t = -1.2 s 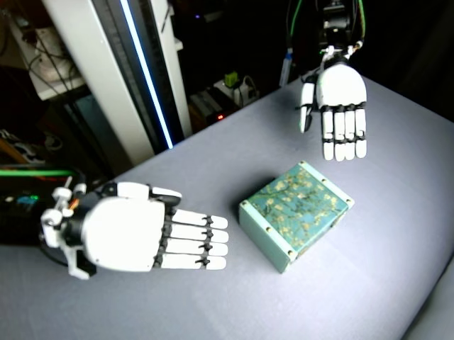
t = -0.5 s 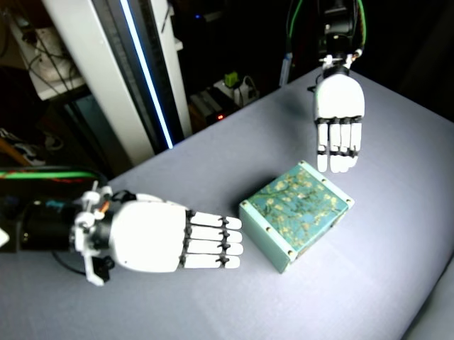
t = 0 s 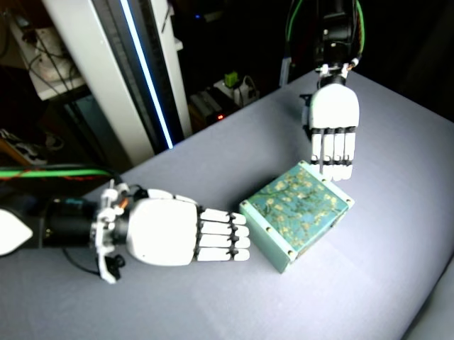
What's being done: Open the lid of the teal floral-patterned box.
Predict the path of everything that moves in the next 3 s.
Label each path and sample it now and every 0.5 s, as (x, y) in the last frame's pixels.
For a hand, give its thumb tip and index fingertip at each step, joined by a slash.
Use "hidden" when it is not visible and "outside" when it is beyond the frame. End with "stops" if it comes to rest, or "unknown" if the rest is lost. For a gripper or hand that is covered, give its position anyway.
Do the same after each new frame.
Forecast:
teal floral-patterned box with hinged lid: (296, 215) (297, 215) (306, 214) (313, 214) (314, 221) (316, 227) (317, 230)
left robot hand: (196, 205)/(245, 220) (199, 199)/(248, 221) (209, 189)/(262, 218) (222, 189)/(276, 221) (227, 196)/(284, 238) (217, 188)/(275, 232) (206, 180)/(265, 221)
right robot hand: (312, 142)/(316, 174) (312, 145)/(317, 174) (319, 142)/(326, 168) (323, 140)/(338, 163) (339, 142)/(355, 169) (340, 140)/(365, 163) (338, 138)/(371, 157)

